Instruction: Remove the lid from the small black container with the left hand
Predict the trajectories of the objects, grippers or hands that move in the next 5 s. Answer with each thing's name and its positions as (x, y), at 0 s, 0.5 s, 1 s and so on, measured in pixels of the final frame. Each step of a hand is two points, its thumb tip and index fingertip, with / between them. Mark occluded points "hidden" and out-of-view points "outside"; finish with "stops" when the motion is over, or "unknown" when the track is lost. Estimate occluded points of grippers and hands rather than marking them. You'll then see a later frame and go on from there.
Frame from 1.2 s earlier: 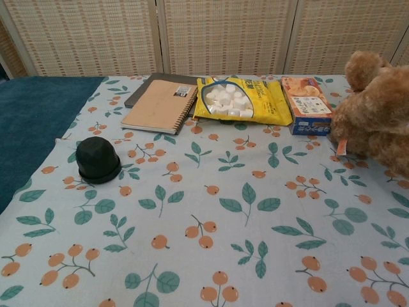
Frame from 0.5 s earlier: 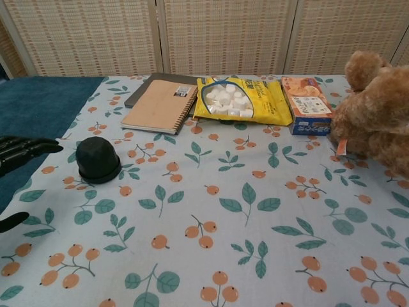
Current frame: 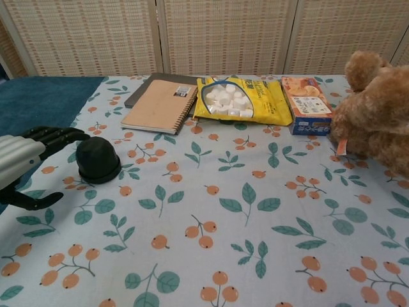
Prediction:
black dome-shaped lid: (97, 157) (97, 157) (99, 154) (96, 150) (95, 147) (103, 138) (79, 86) (58, 86) (60, 81) (64, 109) (73, 136)
round black container base: (100, 169) (100, 169) (101, 166) (99, 159) (99, 156) (107, 147) (87, 93) (56, 81) (62, 81) (65, 119) (71, 147)
left robot hand: (62, 194)/(89, 137) (79, 193)/(104, 138) (90, 189)/(114, 135) (88, 180)/(108, 127) (88, 171)/(105, 125) (95, 161)/(107, 118) (68, 100)/(75, 66) (47, 88)/(69, 106) (49, 87)/(65, 86) (50, 126)/(66, 88) (61, 155)/(83, 115)

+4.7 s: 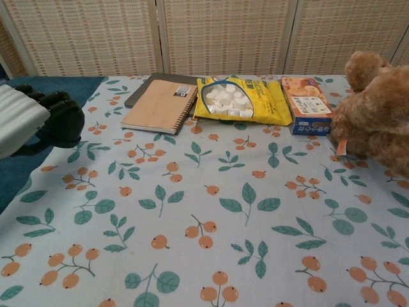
black dome-shaped lid: (62, 122) (81, 146) (84, 155) (80, 161) (82, 167) (78, 167) (75, 167) (75, 167) (78, 161) (67, 144) (35, 151)
round black container base: (59, 134) (79, 156) (83, 165) (80, 172) (81, 176) (80, 177) (80, 177) (80, 178) (82, 177) stops
left robot hand: (48, 141)/(69, 100) (69, 165)/(93, 126) (74, 175)/(100, 128) (63, 184)/(91, 133) (66, 189)/(89, 142) (67, 185)/(89, 145) (67, 183)/(89, 145) (65, 182)/(89, 147) (65, 176)/(90, 141) (54, 157)/(77, 121) (21, 163)/(45, 128)

